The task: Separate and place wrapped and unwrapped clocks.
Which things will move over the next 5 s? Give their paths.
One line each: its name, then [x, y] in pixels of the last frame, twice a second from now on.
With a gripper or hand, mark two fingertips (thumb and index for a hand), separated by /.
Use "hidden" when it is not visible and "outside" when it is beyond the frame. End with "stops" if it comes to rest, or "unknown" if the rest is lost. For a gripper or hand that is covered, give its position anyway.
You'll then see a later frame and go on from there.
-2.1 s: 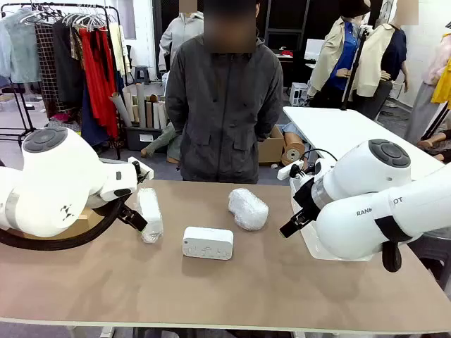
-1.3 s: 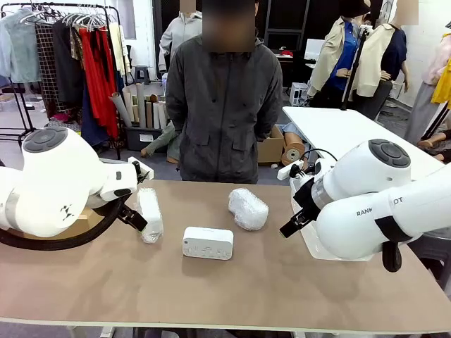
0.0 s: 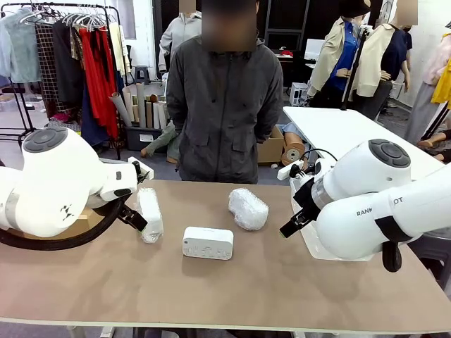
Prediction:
hand on the left: outside outside outside outside outside outside outside outside outside [184, 180]/[178, 183] [181, 170]/[171, 172]
robot's left gripper: [142, 229]/[119, 214] [143, 232]/[122, 215] [132, 210]/[120, 193] [115, 192]/[115, 175] [114, 191]/[115, 173] [106, 183]/[112, 165] [96, 153]/[107, 137] [91, 139]/[99, 125] stops
robot's right gripper: [305, 218]/[283, 234] [288, 223]/[268, 240] [289, 200]/[273, 217] [299, 175]/[293, 192] [301, 172]/[296, 188] [301, 157]/[300, 175] [306, 128]/[309, 143] [315, 129]/[321, 141] stops

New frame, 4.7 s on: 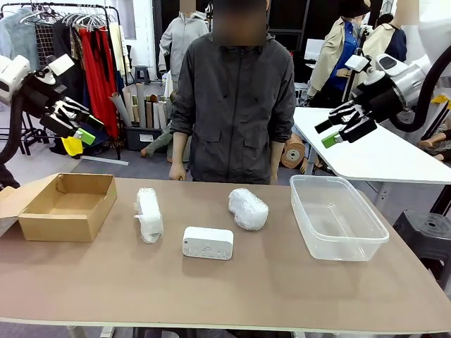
hand on the left: [184, 180]/[178, 183] [180, 163]/[167, 164] [177, 152]/[159, 153] [182, 162]/[162, 169] [180, 161]/[160, 169] stops
hand on the right: [271, 186]/[273, 191] [275, 184]/[277, 189] [279, 183]/[280, 187] [279, 183]/[280, 187] [278, 183]/[280, 188] [278, 183]/[279, 188] stops
robot's left gripper: [92, 141]/[101, 127] [92, 141]/[101, 127] [92, 141]/[101, 127] [92, 141]/[101, 127] [92, 141]/[101, 127] [92, 142]/[101, 129] [105, 151]/[110, 138] [114, 161]/[119, 148] [113, 160]/[117, 147] [126, 166]/[113, 156] [134, 169]/[112, 163]

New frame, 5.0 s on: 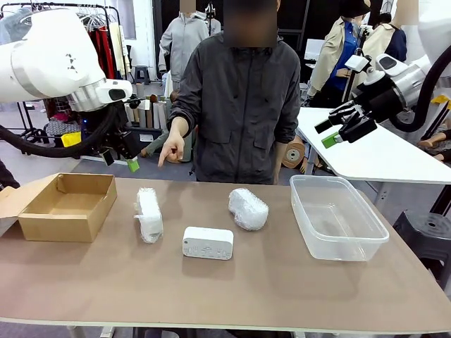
bubble-wrapped rectangular clock: [149, 215] [149, 215] [149, 215] [149, 215] [149, 215] [149, 215] [149, 215] [149, 216] [149, 215] [139, 194] [130, 164]
hand on the left: [179, 158]/[159, 167] [179, 158]/[159, 168] [179, 159]/[160, 166] [180, 160]/[161, 164] [180, 161]/[163, 164] [180, 161]/[163, 164] [181, 162]/[167, 163] [185, 162]/[174, 162] [191, 169]/[185, 170] [193, 173]/[190, 176] [194, 169]/[193, 174]
hand on the right: [274, 184]/[276, 189] [274, 184]/[276, 189] [274, 184]/[276, 189] [274, 184]/[276, 189] [274, 184]/[276, 189] [274, 184]/[276, 189] [275, 184]/[276, 189] [275, 184]/[276, 189] [275, 184]/[276, 189] [274, 175]/[276, 179] [274, 165]/[275, 169]
robot's left gripper: [134, 169]/[112, 163] [135, 170]/[113, 164] [143, 181]/[111, 180] [162, 185]/[129, 189] [161, 186]/[131, 190] [162, 187]/[132, 191] [164, 201]/[135, 206] [163, 204]/[136, 209] [156, 208]/[141, 211] [149, 193]/[133, 194] [141, 144]/[123, 141]

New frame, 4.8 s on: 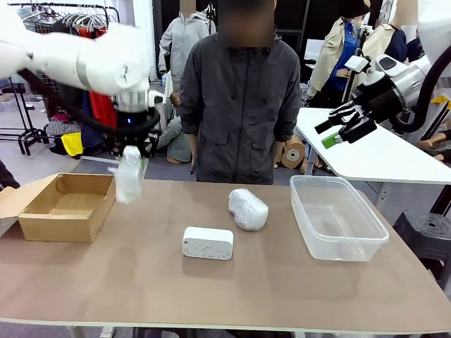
bubble-wrapped rectangular clock: [129, 175] [131, 148] [133, 121] [134, 111] [134, 111] [134, 111] [134, 111] [133, 111] [102, 118] [68, 145] [53, 155]
robot's left gripper: [142, 166]/[124, 164] [144, 116]/[125, 113] [151, 105]/[133, 103] [150, 105]/[131, 102] [150, 105]/[131, 102] [150, 105]/[131, 102] [150, 105]/[131, 102] [149, 105]/[131, 102] [119, 114]/[99, 110] [84, 142]/[66, 137] [67, 150]/[49, 146]

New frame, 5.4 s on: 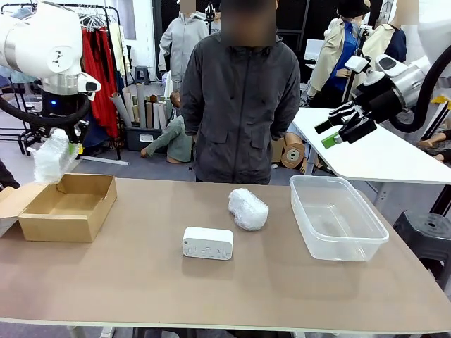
bubble-wrapped rectangular clock: [54, 157] [54, 169] [54, 181] [55, 190] [55, 197] stops
robot's left gripper: [69, 152]/[50, 148] [71, 159]/[52, 155] [67, 178]/[50, 173] [69, 188]/[52, 183] [67, 194]/[51, 190] [66, 198]/[50, 195] [68, 196]/[47, 192] [71, 190]/[42, 184] [76, 182]/[46, 177] [75, 185]/[46, 179] [79, 184]/[51, 177]

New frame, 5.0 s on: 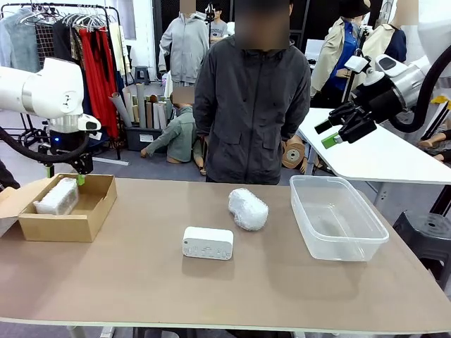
hand on the left: outside outside outside outside outside outside outside [188, 179]/[185, 183] [180, 181]/[176, 185] stops
hand on the right: outside outside outside outside outside outside outside [268, 180]/[273, 184] [255, 156]/[262, 162] [243, 154]/[253, 168] [242, 156]/[252, 174]
robot's left gripper: [79, 184]/[51, 177] [88, 175]/[74, 164] [96, 161]/[98, 152] [99, 142]/[111, 127] [108, 129]/[118, 118] stops

